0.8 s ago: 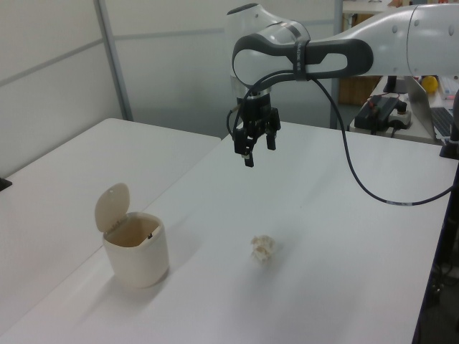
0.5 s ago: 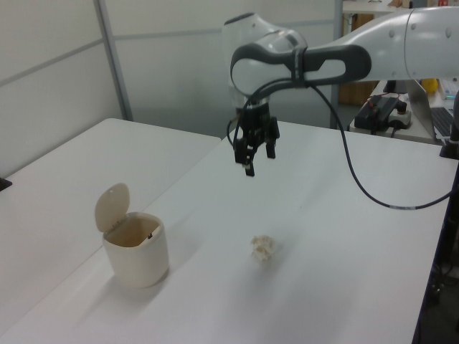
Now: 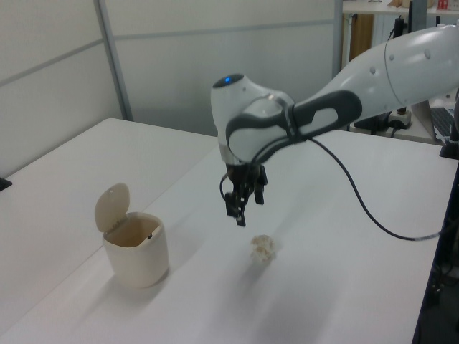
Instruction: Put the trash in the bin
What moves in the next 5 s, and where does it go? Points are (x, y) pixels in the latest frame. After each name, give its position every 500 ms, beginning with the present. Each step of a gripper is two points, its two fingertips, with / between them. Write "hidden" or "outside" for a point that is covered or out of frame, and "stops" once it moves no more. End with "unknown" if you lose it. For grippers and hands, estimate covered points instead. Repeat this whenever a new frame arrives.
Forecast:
crumpled paper ball: (263, 248) (263, 248) (263, 248) (263, 248) (229, 207) (183, 201) (151, 212) (144, 241) (143, 248) stops
gripper: (260, 203)/(242, 223) (264, 229)/(248, 251) (268, 239)/(253, 262) (268, 246)/(259, 260) (234, 213)/(229, 219) (185, 180)/(179, 182) (152, 214)/(146, 216) (158, 209)/(134, 216) (199, 203)/(170, 218) (251, 181)/(230, 201) (276, 154)/(256, 173)

